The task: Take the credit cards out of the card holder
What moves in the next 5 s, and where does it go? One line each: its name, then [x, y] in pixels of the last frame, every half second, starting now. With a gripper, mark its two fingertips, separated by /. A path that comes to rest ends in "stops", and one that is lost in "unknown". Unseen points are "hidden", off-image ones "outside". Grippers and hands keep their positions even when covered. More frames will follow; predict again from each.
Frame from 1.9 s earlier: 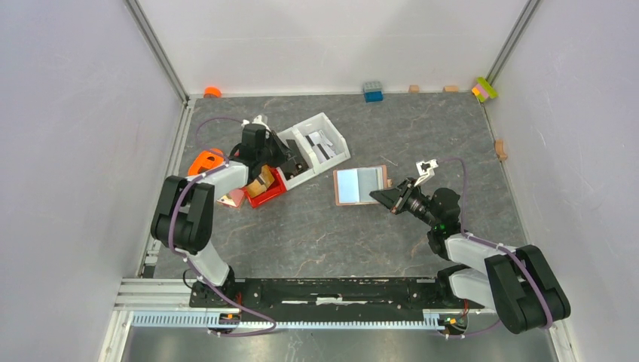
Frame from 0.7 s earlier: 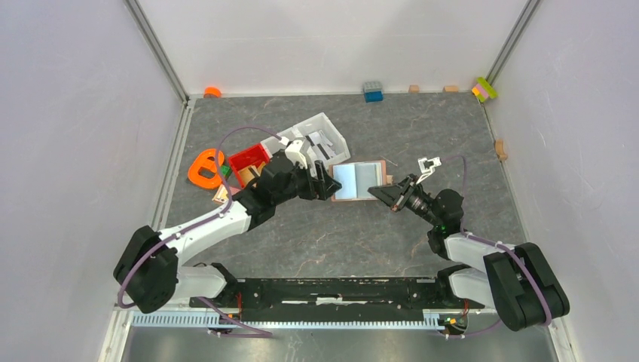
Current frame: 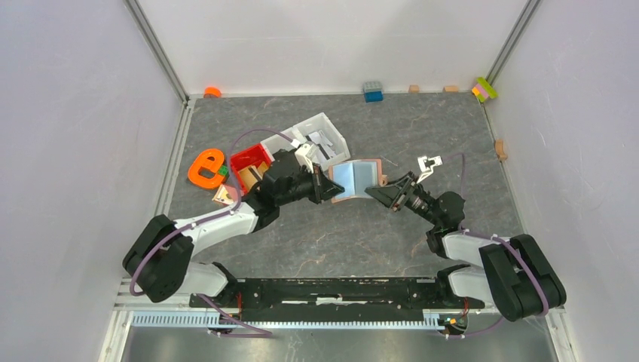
tan card holder with blue sleeves: [355, 180] [353, 177] [355, 183] [359, 186] [356, 185] [357, 185] [357, 188] [360, 189] [352, 194] stops
robot's left gripper: [343, 187]/[343, 187] [339, 187]/[339, 187] [342, 192]/[342, 192] [347, 195]/[347, 195] [344, 193]/[344, 193] [345, 193]/[345, 193] [351, 197]/[351, 197] [351, 197]/[357, 200] [347, 194]/[356, 196] stops
robot's right gripper: [366, 188]/[368, 186] [371, 189]/[375, 187] [369, 194]/[371, 193] [363, 197]/[366, 194] [372, 189]/[376, 187] [372, 191]/[375, 189] [369, 193]/[371, 192] [364, 195]/[365, 195] [359, 197]/[359, 197] [361, 195]/[363, 193] [359, 198]/[360, 198]

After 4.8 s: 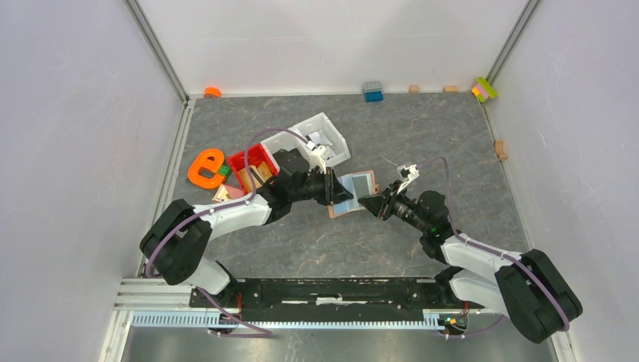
tan card holder with blue sleeves: [352, 193] [355, 192] [355, 193] [356, 190] [365, 184] [362, 184] [356, 187] [353, 189] [348, 190] stops
black credit card: [360, 187] [364, 186] [365, 188] [365, 186] [374, 181] [371, 182] [365, 184] [363, 187] [356, 188] stops
robot's left gripper: [350, 195]/[352, 196] [337, 187]/[351, 190] [338, 189]/[355, 193] [332, 187]/[350, 189] [318, 187]/[339, 189] [336, 190]/[353, 195] [335, 186]/[346, 189] [343, 186]/[345, 188] [342, 188]/[342, 188] [344, 191]/[344, 191] [347, 194]/[347, 194]
robot's right gripper: [359, 199]/[361, 197] [368, 193]/[368, 193] [363, 199]/[363, 199] [367, 195]/[367, 194] [378, 190]/[378, 189] [369, 193]/[369, 193] [365, 193]/[365, 193] stops

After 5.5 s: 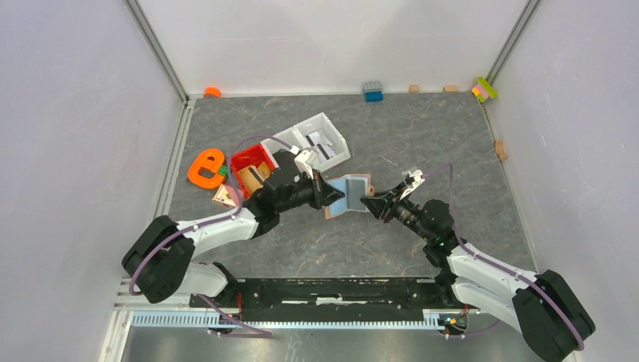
robot's right gripper: [361, 198]/[364, 195] [362, 197]/[364, 194] [359, 197]/[361, 196] [358, 197]/[358, 197] [357, 197]/[358, 197] [353, 200]/[361, 194] stops

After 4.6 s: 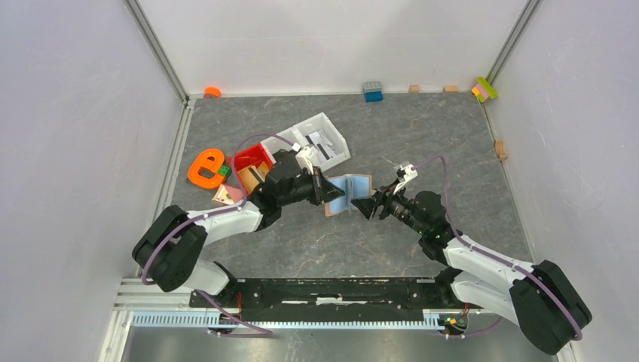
black credit card: [347, 195] [347, 194] [347, 194] [348, 195] [361, 197] [362, 194] [354, 193] [352, 189] stops
robot's left gripper: [344, 192]/[344, 192] [343, 192]/[343, 192] [343, 192]/[343, 192] [347, 192]/[347, 192] [341, 191]/[353, 193] [347, 194]/[360, 197] [351, 197]/[364, 201] [347, 197]/[360, 199] [347, 191]/[353, 192] [348, 191]/[349, 191] [344, 192]/[344, 192]
robot's right gripper: [353, 198]/[367, 191] [350, 201]/[366, 192] [349, 202]/[365, 192] [353, 200]/[361, 196] [361, 199]/[362, 199] [365, 195]/[366, 195] [361, 199]/[362, 198] [363, 195]/[364, 195] [367, 191]/[368, 191] [369, 191]/[370, 190] [374, 187]/[387, 183]

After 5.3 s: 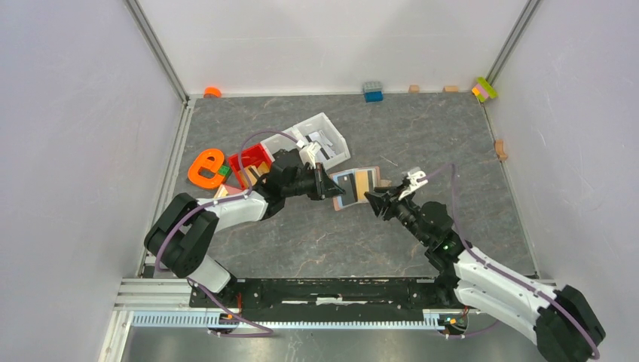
tan card holder with blue sleeves: [356, 187] [358, 186] [363, 184] [368, 185] [370, 187] [371, 189] [372, 192] [371, 192] [369, 190] [366, 188] [344, 179]
black credit card: [347, 188] [350, 188] [354, 186] [357, 187] [360, 188] [361, 189] [363, 192] [366, 192] [368, 190] [371, 187] [375, 184]
robot's left gripper: [344, 191]/[344, 191] [347, 191]/[347, 191] [351, 189]/[351, 189] [353, 188]/[353, 189] [356, 190]/[356, 190] [356, 190]/[356, 191] [358, 195]/[358, 195] [361, 197]/[362, 197] [360, 197]/[360, 197] [353, 190]/[353, 190] [337, 181]/[337, 181]
robot's right gripper: [365, 192]/[373, 188] [361, 193]/[369, 190] [360, 198]/[363, 196] [366, 197]/[366, 196] [371, 197]/[371, 197] [374, 195]/[374, 195] [374, 195]/[376, 193] [373, 195]/[375, 193] [372, 197]/[372, 197] [380, 190]/[380, 190] [385, 187]/[385, 187]

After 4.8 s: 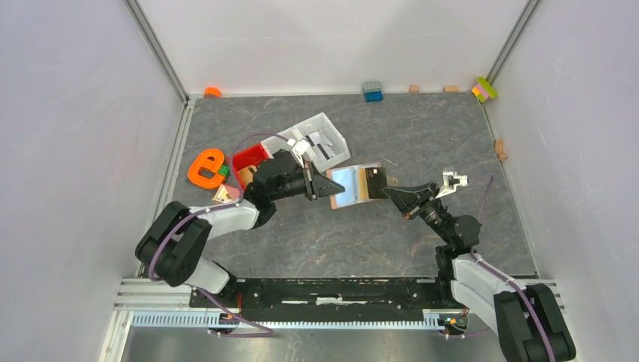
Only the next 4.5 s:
tan card holder with blue sleeves: [356, 185] [317, 166] [294, 160] [290, 161] [288, 163] [288, 164] [292, 164] [302, 171] [323, 178] [334, 178]
black credit card: [376, 183] [372, 188] [338, 189] [313, 168] hidden hidden hidden [290, 161] stops
robot's left gripper: [343, 187]/[344, 187] [310, 173]/[311, 173] [288, 169]/[289, 169] [284, 170]/[284, 170] [282, 173]/[282, 173] [281, 173]/[282, 173] [281, 173]/[281, 173] [295, 178]/[296, 178] [314, 182]/[315, 183] [322, 183]/[322, 184]
robot's right gripper: [384, 186]/[384, 186] [381, 191]/[381, 191] [348, 191]/[348, 191] [316, 163]/[316, 163] [295, 159]/[295, 159] [289, 159]/[293, 158] [308, 154]/[320, 149] [342, 182]/[365, 177] [353, 188]/[375, 179] [362, 190]/[377, 180]

